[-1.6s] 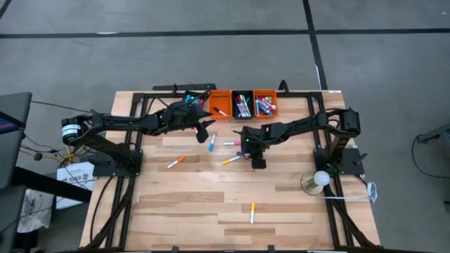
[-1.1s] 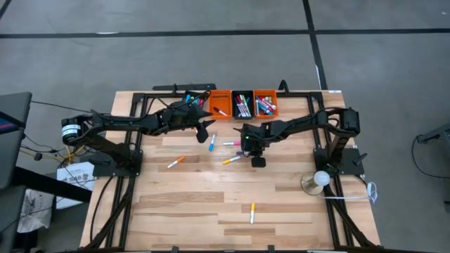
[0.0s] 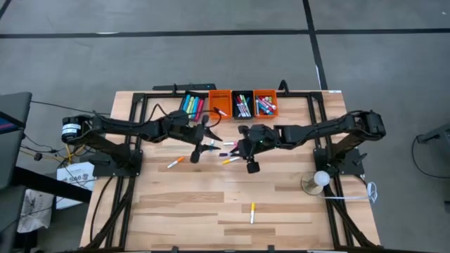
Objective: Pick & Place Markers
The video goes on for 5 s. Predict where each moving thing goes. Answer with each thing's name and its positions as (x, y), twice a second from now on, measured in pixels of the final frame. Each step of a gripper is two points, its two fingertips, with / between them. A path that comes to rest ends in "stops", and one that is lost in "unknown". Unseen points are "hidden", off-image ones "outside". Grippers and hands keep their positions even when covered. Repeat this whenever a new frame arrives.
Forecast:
robot's left gripper: (222, 141)/(220, 148) (223, 144)/(221, 151) (225, 146)/(223, 153) (226, 149)/(223, 156) (226, 150)/(225, 152) (226, 149)/(225, 151) (226, 141)/(226, 143) (223, 133)/(223, 133) stops
robot's right gripper: (231, 155)/(230, 153) (225, 156)/(224, 155) (224, 149)/(224, 147) (224, 149)/(224, 148) (225, 150)/(224, 148) (226, 152)/(225, 146) (233, 148)/(232, 137) (234, 152)/(233, 142) (226, 153)/(224, 147) stops

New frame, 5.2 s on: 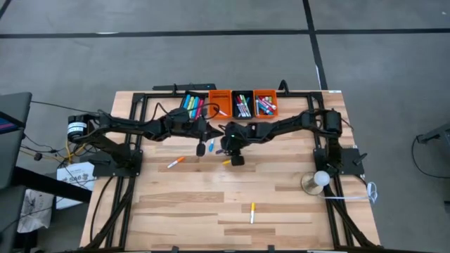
purple-capped marker: (224, 150) (226, 151) (226, 151) (224, 156) (218, 157) (215, 148) (212, 146) stops
robot's left gripper: (223, 134)/(223, 135) (219, 132)/(219, 133) (217, 132)/(217, 133) (215, 137)/(215, 138) (215, 147)/(214, 150) (218, 146)/(216, 152) (220, 146)/(218, 151) stops
robot's right gripper: (224, 153)/(223, 148) (225, 154)/(224, 149) (225, 153)/(225, 152) (224, 163)/(224, 162) (217, 159)/(216, 158) (214, 147)/(214, 145) (212, 146)/(211, 144) stops

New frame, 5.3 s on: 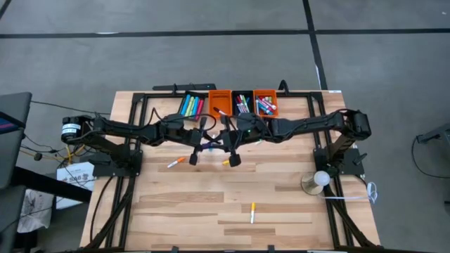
purple-capped marker: (210, 145) (210, 144) (210, 132) (209, 112) (210, 93) hidden hidden hidden hidden hidden hidden
robot's left gripper: (221, 145)/(220, 147) (221, 145)/(221, 147) (221, 145)/(221, 146) (218, 113)/(218, 115) (219, 93)/(220, 95) (220, 96)/(221, 98) (223, 124)/(223, 127) (201, 152)/(199, 154) (193, 152)/(192, 155) (203, 155)/(202, 158) (207, 158)/(207, 160)
robot's right gripper: (209, 147)/(209, 144) (210, 148)/(209, 143) (223, 149)/(220, 139) (239, 134)/(239, 127) (242, 129)/(241, 123) (243, 131)/(243, 125) (257, 141)/(257, 135) (252, 160)/(250, 154) (253, 177)/(251, 172) (258, 190)/(255, 185) (242, 173)/(240, 167)

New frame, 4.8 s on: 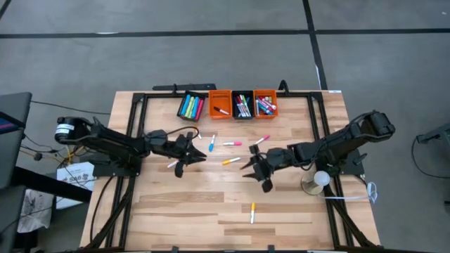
yellow-capped marker: (252, 213) (252, 213) (252, 213) (250, 210) (247, 206) (245, 203) (239, 191) (234, 181) stops
robot's left gripper: (207, 157)/(206, 160) (207, 161)/(206, 163) (206, 168)/(205, 170) (204, 172)/(203, 175) (204, 171)/(203, 173) (204, 170)/(204, 173) (205, 168)/(206, 170) (222, 171)/(222, 174) stops
robot's right gripper: (242, 176)/(240, 170) (257, 195)/(253, 191) (254, 202)/(250, 199) (257, 210)/(254, 207) (255, 208)/(252, 205) (249, 200)/(248, 199) (236, 188)/(235, 187) (235, 177)/(235, 177) (241, 178)/(240, 175) (240, 183)/(236, 177) (238, 181)/(236, 179)

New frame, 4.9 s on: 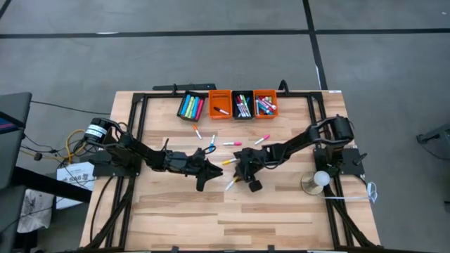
yellow-capped marker: (232, 183) (231, 181) (231, 184) (228, 183) (224, 174) (223, 170) (221, 168) (221, 165) (222, 155) (220, 129) (216, 100)
robot's left gripper: (223, 171)/(223, 174) (223, 171)/(223, 174) (223, 171)/(223, 174) (222, 175)/(222, 178) (222, 174)/(222, 176) (222, 172)/(223, 175) (223, 169)/(223, 170) (223, 166)/(223, 168) (223, 159)/(223, 160) (219, 122)/(220, 123) (216, 101)/(218, 102)
robot's right gripper: (238, 182)/(236, 178) (237, 179)/(236, 178) (236, 181)/(236, 180) (234, 182)/(234, 181) (229, 171)/(228, 170) (228, 169)/(227, 167) (227, 168)/(226, 167) (228, 167)/(226, 164) (235, 164)/(231, 154) (249, 144)/(247, 133) (254, 136)/(252, 127)

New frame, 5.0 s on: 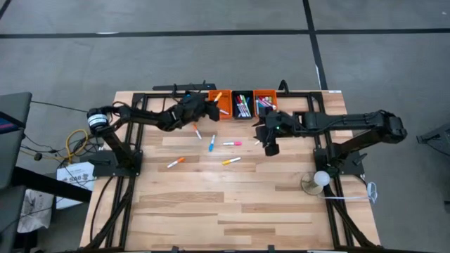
yellow-capped marker: (216, 100) (219, 99) (222, 99) (225, 100) (226, 106) stops
robot's left gripper: (216, 101)/(218, 102) (215, 95)/(216, 96) (220, 98)/(222, 99) (223, 100)/(225, 101) (223, 100)/(227, 103) (232, 119)/(235, 124) (216, 132)/(218, 138) (211, 137)/(214, 142) (213, 139)/(215, 144) (213, 139)/(215, 144) (219, 149)/(219, 155)
robot's right gripper: (254, 136)/(252, 127) (254, 128)/(254, 120) (254, 128)/(254, 120) (254, 128)/(254, 120) (252, 129)/(252, 122) (246, 147)/(245, 140) (242, 156)/(241, 149) (233, 164)/(231, 158) (232, 163)/(231, 161) (232, 165)/(231, 164) (228, 167)/(227, 166)

